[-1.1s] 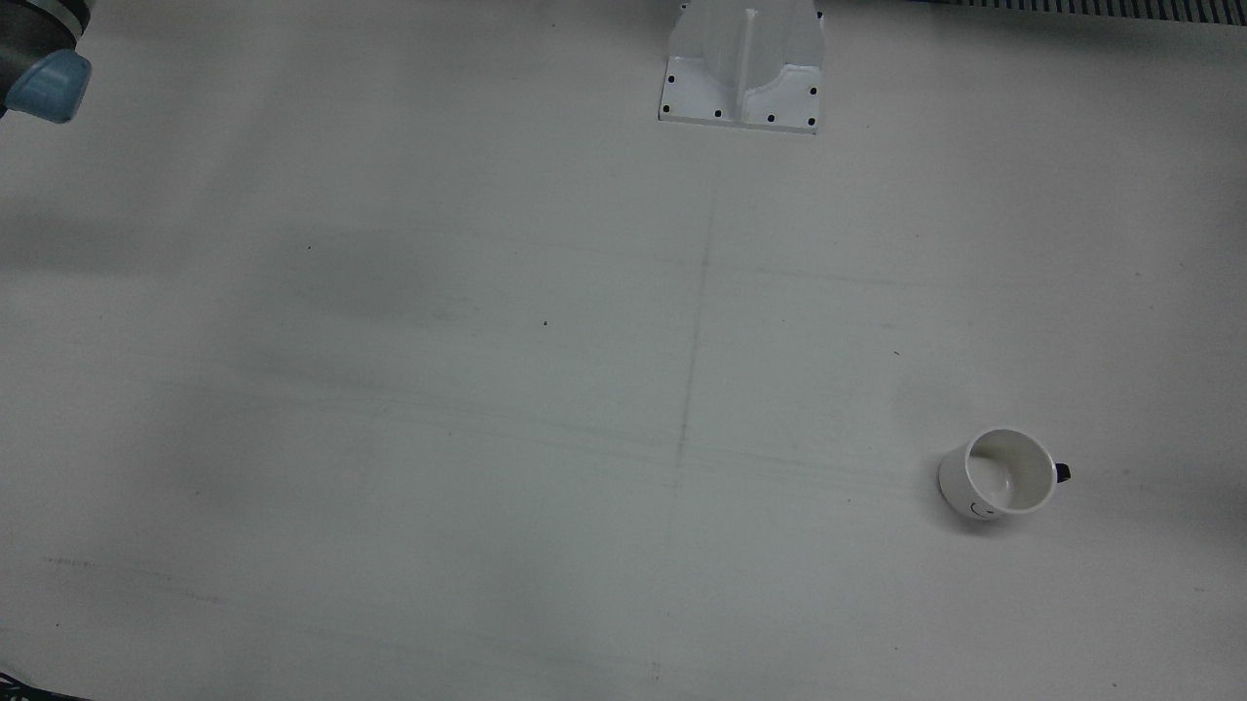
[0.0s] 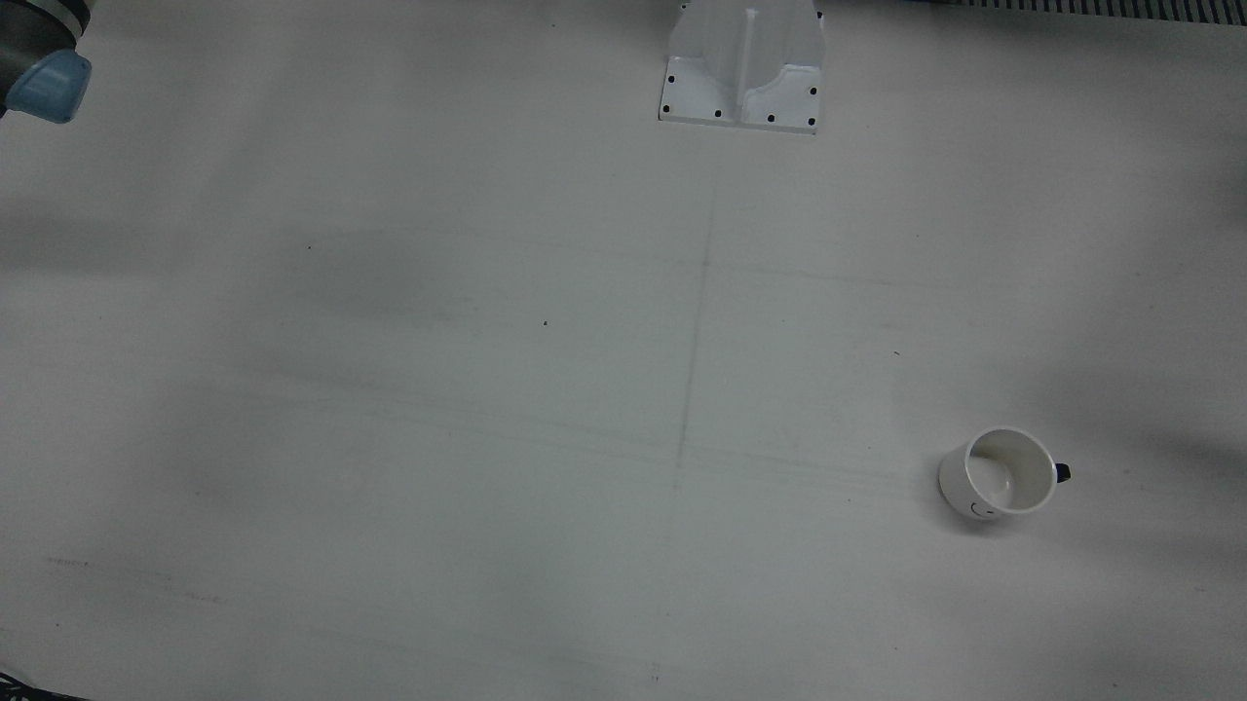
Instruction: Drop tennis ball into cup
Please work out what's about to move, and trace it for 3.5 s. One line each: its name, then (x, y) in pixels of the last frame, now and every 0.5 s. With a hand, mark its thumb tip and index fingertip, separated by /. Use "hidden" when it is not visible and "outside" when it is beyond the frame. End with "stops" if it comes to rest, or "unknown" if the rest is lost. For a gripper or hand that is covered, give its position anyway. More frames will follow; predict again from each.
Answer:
yellow tennis ball: hidden hidden hidden (1139, 438) (1117, 431) (1052, 451) (1004, 468) (998, 478)
five-fingered robot hand: outside outside outside (1095, 360)/(1032, 489) (1079, 357)/(1015, 527) (1076, 362)/(1018, 541) (1074, 366)/(1019, 551) outside

